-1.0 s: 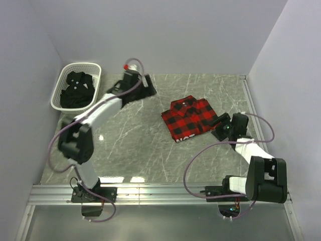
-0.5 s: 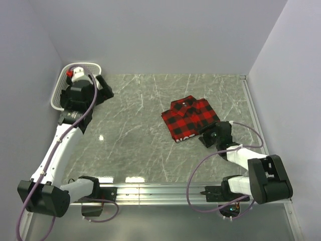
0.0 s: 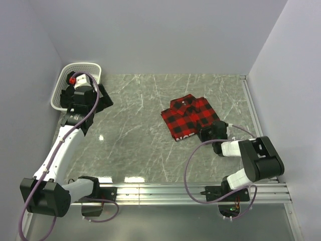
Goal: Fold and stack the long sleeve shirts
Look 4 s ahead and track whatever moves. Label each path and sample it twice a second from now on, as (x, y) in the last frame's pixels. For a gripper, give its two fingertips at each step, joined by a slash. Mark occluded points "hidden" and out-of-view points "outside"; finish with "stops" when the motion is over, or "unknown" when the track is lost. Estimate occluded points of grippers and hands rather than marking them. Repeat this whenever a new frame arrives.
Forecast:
folded red and black plaid shirt: (190, 117) (210, 104) (223, 92) (223, 86) stops
robot's left gripper: (92, 105)/(109, 98) (92, 105)/(108, 98) (91, 106)/(108, 99) (91, 107)/(108, 99) (89, 105)/(106, 97) (81, 104)/(98, 95) (55, 126)/(75, 115) (48, 144)/(64, 131) (64, 137)/(80, 127)
robot's right gripper: (196, 128)/(197, 131) (208, 113)/(208, 113) (225, 100)/(225, 100) (225, 94)/(224, 98) (224, 93)/(224, 105) (235, 96)/(243, 108) (233, 118)/(248, 126) (230, 127)/(245, 133) (230, 128)/(246, 134)

